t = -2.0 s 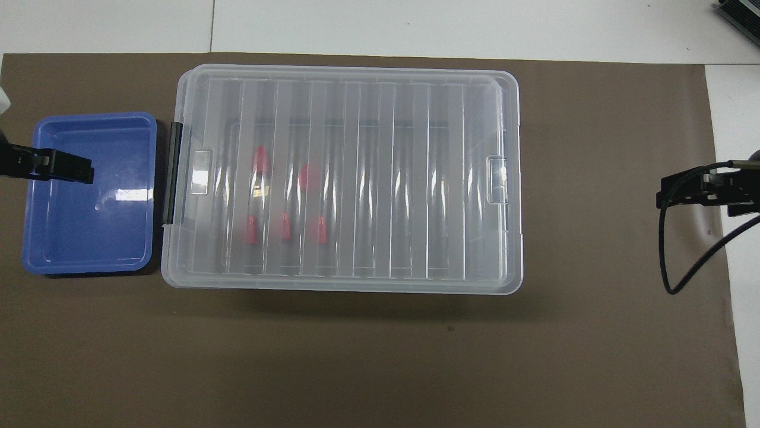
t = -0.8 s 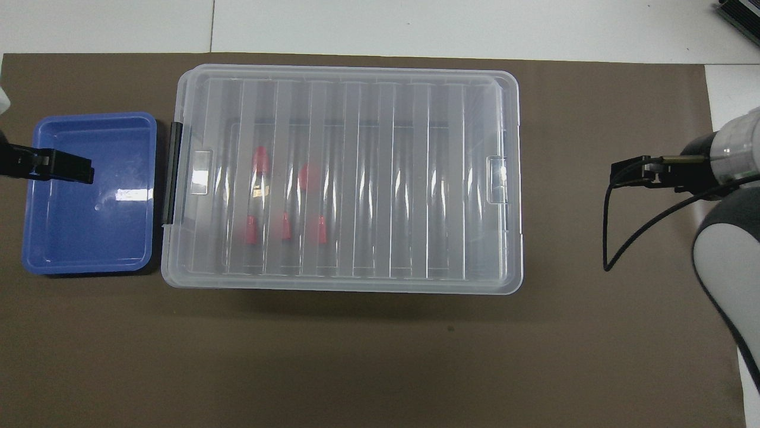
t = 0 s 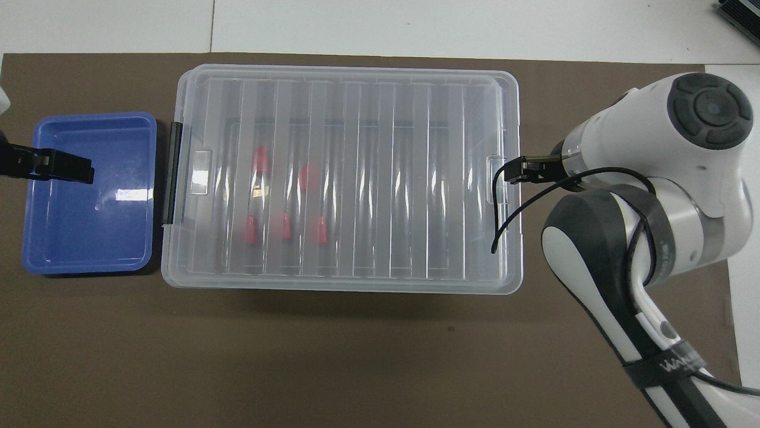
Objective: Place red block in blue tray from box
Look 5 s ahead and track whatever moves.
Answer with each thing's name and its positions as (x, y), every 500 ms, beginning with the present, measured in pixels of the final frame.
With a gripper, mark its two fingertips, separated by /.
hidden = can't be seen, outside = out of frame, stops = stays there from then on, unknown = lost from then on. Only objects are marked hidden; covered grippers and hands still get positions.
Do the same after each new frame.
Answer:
clear plastic lid: (346, 178) (346, 178) (346, 178) (348, 178) (378, 178) (416, 178) (462, 180) (483, 182) stops
robot's left gripper: (84, 174)/(15, 169) (84, 174)/(15, 169) (84, 174)/(15, 169) (84, 174)/(15, 169) (84, 174)/(15, 169) (84, 174)/(15, 169) (84, 174)/(15, 169) (84, 174)/(15, 169) (84, 174)/(15, 169) (84, 174)/(14, 169) (128, 159)/(61, 165)
robot's right gripper: (567, 179)/(516, 178) (557, 180)/(508, 180) (555, 181)/(506, 181) (561, 179)/(512, 180) (587, 172)/(538, 177) (621, 166)/(572, 177) (662, 163)/(616, 182) (685, 162)/(641, 184) (683, 164)/(638, 184) (688, 172)/(635, 182) (720, 191)/(661, 191)

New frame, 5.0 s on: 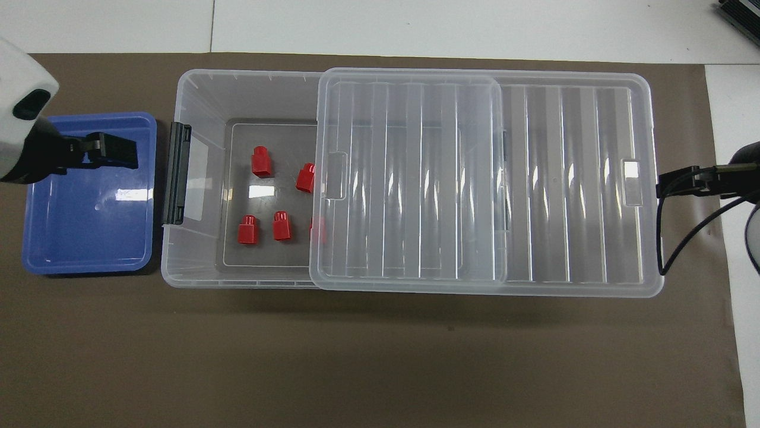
robot's left gripper: (130, 158)/(63, 165) (237, 158)/(183, 175) (275, 147)/(233, 168) (276, 148)/(233, 160) (276, 148)/(237, 158) (272, 148)/(231, 154) (272, 156)/(233, 166) (282, 156)/(244, 169) (282, 156)/(244, 169) stops
robot's right gripper: (721, 192)/(662, 191) (742, 206)/(678, 204) (715, 202)/(649, 197) (717, 195)/(651, 189) (712, 199)/(645, 194) stops

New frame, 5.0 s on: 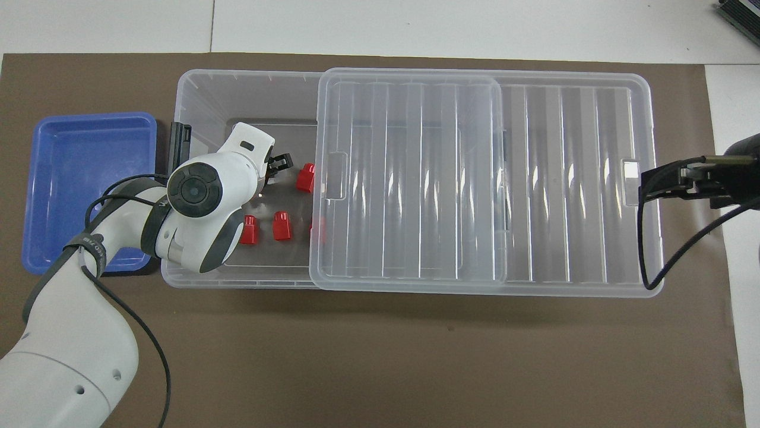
clear plastic lid: (486, 182) (486, 182) (486, 182) (486, 182) (486, 182) (486, 182) (486, 182) (486, 182) (486, 182) (483, 182) (464, 182)
red block: hidden hidden (266, 164) hidden (252, 168) (205, 170) (133, 162) (63, 148) (70, 156) (100, 172) (114, 186)
robot's left gripper: (280, 159)/(250, 170) (277, 160)/(255, 168) (273, 161)/(260, 166) (272, 163)/(258, 167) (253, 166)/(238, 171) (226, 180)/(206, 185) (100, 167)/(77, 167) (39, 155)/(17, 151) (78, 169)/(60, 165) (107, 185)/(90, 184) (121, 199)/(106, 198)
robot's right gripper: (712, 200)/(645, 194) (711, 200)/(645, 194) (710, 200)/(644, 194) (710, 200)/(644, 194) (710, 198)/(644, 193) (712, 189)/(647, 183) (704, 177)/(682, 173) (701, 171)/(700, 171) (688, 165)/(687, 165) (666, 167)/(666, 166) (639, 164)/(638, 164)

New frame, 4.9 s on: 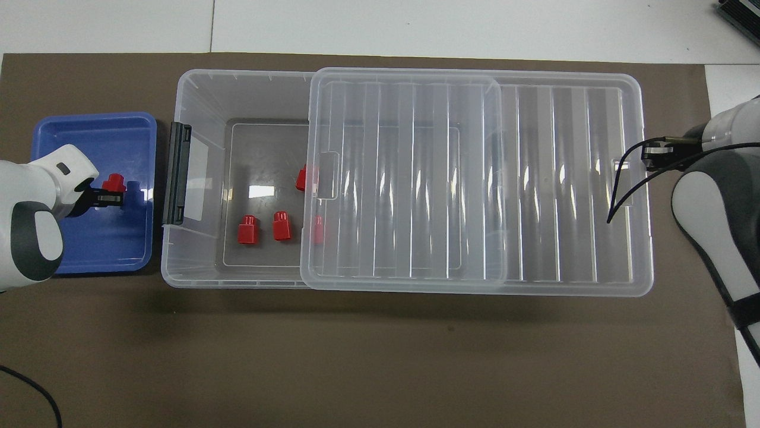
clear plastic lid: (476, 182) (432, 181) (391, 180) (363, 179) (348, 178) stops
robot's left gripper: (119, 197)/(103, 196) (124, 200)/(108, 199) (128, 201)/(107, 201) (129, 194)/(86, 192) (84, 165)/(32, 161) (106, 170)/(50, 156) (91, 207)/(31, 189) (18, 207)/outside (68, 193)/(4, 174) (86, 179)/(24, 160) (73, 187)/(10, 168)
robot's right gripper: (649, 165)/(649, 165) (608, 164)/(608, 164) (563, 169)/(563, 169) (536, 174)/(536, 174) (525, 176)/(525, 176) (524, 177)/(523, 177) (535, 175)/(534, 175) (620, 181)/(591, 179) (715, 187)/(653, 178) (741, 195)/(674, 184) (734, 203)/(667, 193)

